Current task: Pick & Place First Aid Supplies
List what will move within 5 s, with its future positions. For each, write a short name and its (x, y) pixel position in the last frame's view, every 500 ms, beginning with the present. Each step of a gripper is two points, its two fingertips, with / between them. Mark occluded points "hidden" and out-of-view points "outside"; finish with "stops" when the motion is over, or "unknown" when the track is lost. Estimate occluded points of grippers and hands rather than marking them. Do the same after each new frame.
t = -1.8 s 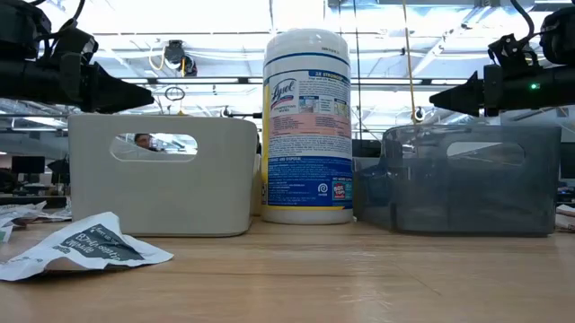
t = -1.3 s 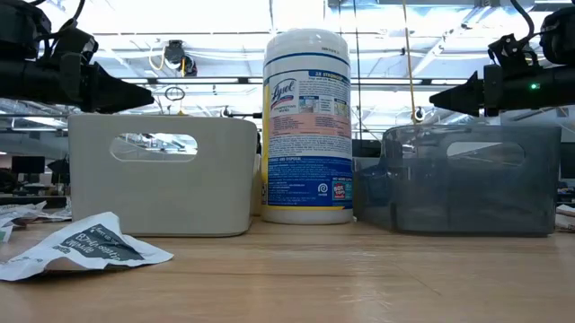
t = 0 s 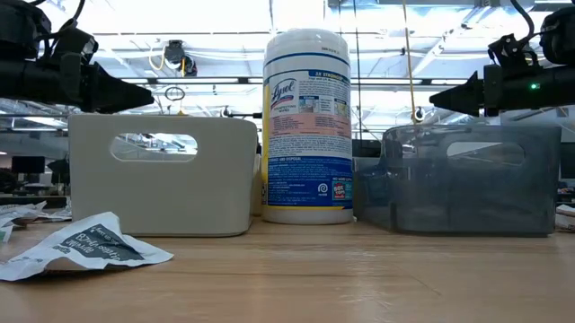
robot's left gripper: (154, 99)/(152, 92) (154, 99)/(152, 92) (154, 99)/(152, 91) (153, 83)/(151, 71) (147, 62)/(146, 45) (157, 74)/(167, 53) (123, 72)/(148, 49) (71, 56)/(107, 31) (10, 55)/(51, 34) (25, 94)/(58, 80) (23, 155)/(54, 146)

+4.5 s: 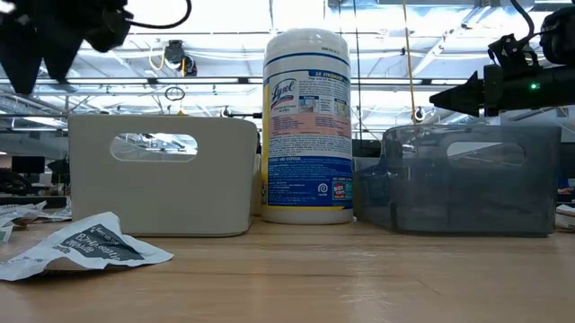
flat bandage packet: (47, 214) (47, 214) (47, 214) (47, 214) (47, 213) (38, 184) (34, 120) (37, 90) (120, 78) (155, 104) (174, 140)
robot's left gripper: (25, 94)/(58, 80) (23, 155)/(54, 146) (21, 198)/(52, 193) (26, 213)/(57, 207) (20, 223)/(22, 222) (26, 189)/(27, 189) (6, 107)/(6, 107) (7, 76)/(7, 76) (96, 71)/(96, 71) (172, 104)/(172, 104) (165, 124)/(171, 123)

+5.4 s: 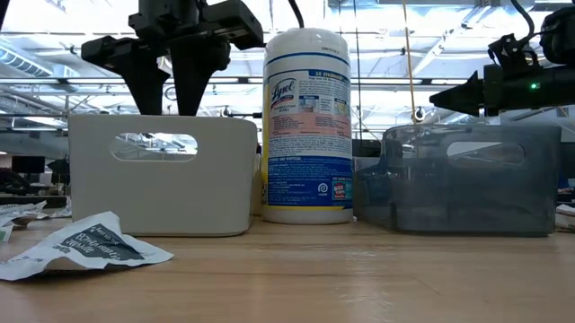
robot's left gripper: (154, 126)/(184, 121) (146, 107)/(179, 101) (98, 110)/(128, 105) (71, 123)/(101, 120) (111, 138)/(136, 136) (117, 157)/(141, 157) (117, 194)/(143, 194) (121, 205)/(139, 206) (131, 213)/(139, 213) (138, 214)/(139, 214) (125, 168)/(125, 168)

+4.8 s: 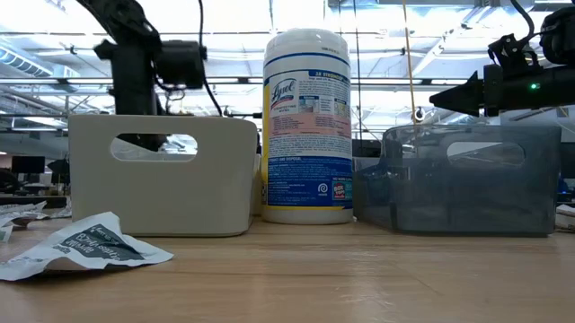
flat bandage packet: hidden hidden (139, 139) (171, 116) (178, 111) (173, 136) hidden hidden hidden hidden hidden
robot's left gripper: (143, 185)/(143, 185) (108, 149)/(108, 149) (120, 128)/(120, 128) (170, 107)/(170, 107) (175, 107)/(175, 107) (178, 133)/(178, 133) (174, 140)/(181, 133) (177, 139)/(193, 122) (168, 112)/(189, 97) (116, 122)/(144, 109) (57, 144)/(86, 136)

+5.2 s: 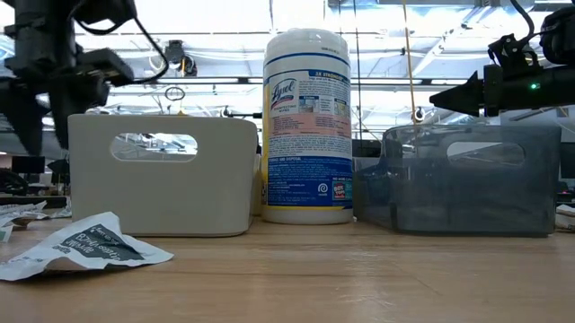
crumpled white packet: (45, 215) (45, 215) (45, 215) (38, 215) (31, 210) (28, 176) (40, 135) (108, 111) (167, 114) hidden hidden
robot's left gripper: (39, 153)/(68, 146) outside/(30, 176) (11, 206)/(43, 206) (11, 224)/(41, 225) (21, 222)/(24, 222) (21, 170)/(23, 170) (39, 133)/(40, 133) (107, 112)/(109, 112) (180, 102)/(181, 102) (188, 148)/(190, 147) (183, 153)/(189, 152)

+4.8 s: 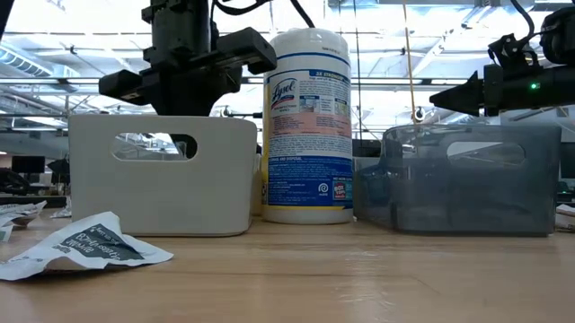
small white packet: (65, 212) (65, 212) (65, 212) (65, 212) (65, 212) (65, 212) (66, 212) (67, 212) (66, 211) (64, 202) (63, 159)
robot's left gripper: (185, 153)/(187, 153) (177, 155)/(195, 151) (185, 119)/(212, 109) (172, 104)/(196, 94) (102, 125)/(128, 119) (63, 146)/(89, 140) (37, 177)/(66, 175) (45, 207)/(73, 208) (58, 215)/(75, 216) (58, 201)/(61, 201) (50, 141)/(52, 141)

